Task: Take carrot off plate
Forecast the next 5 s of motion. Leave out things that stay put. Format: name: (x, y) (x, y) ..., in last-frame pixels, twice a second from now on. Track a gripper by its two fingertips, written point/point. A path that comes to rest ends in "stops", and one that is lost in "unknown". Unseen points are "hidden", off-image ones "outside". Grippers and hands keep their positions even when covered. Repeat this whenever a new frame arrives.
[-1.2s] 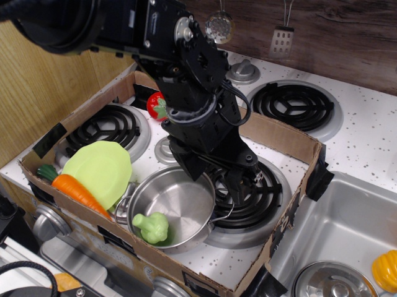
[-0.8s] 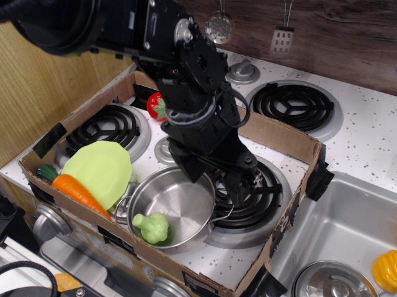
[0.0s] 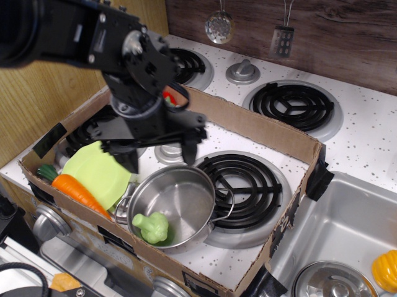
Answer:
orange toy carrot: (75, 191) (75, 191) (75, 191) (76, 190) (78, 187) (85, 180) (112, 154) (139, 129) (170, 118) (206, 131) (227, 138)
light green plate: (97, 175) (97, 175) (97, 175) (98, 172) (101, 167) (103, 164) (100, 168) (98, 173) stops
black robot gripper: (134, 173)/(190, 164) (99, 173)/(151, 154) (72, 181)/(123, 162) (61, 185)/(106, 167) (61, 187)/(97, 171) (65, 184)/(95, 168) (90, 157)/(120, 140) (116, 130)/(145, 113) (146, 121)/(175, 103) (185, 141)/(212, 119) (206, 148)/(236, 124)

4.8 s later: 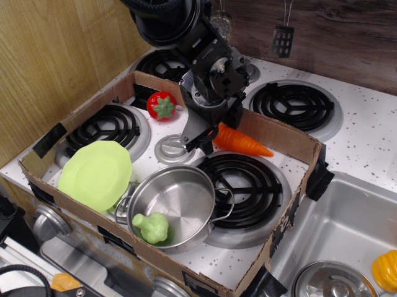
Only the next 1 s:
black robot gripper: (208, 153)/(235, 129) (203, 140)/(236, 116) (199, 127)/(237, 103)

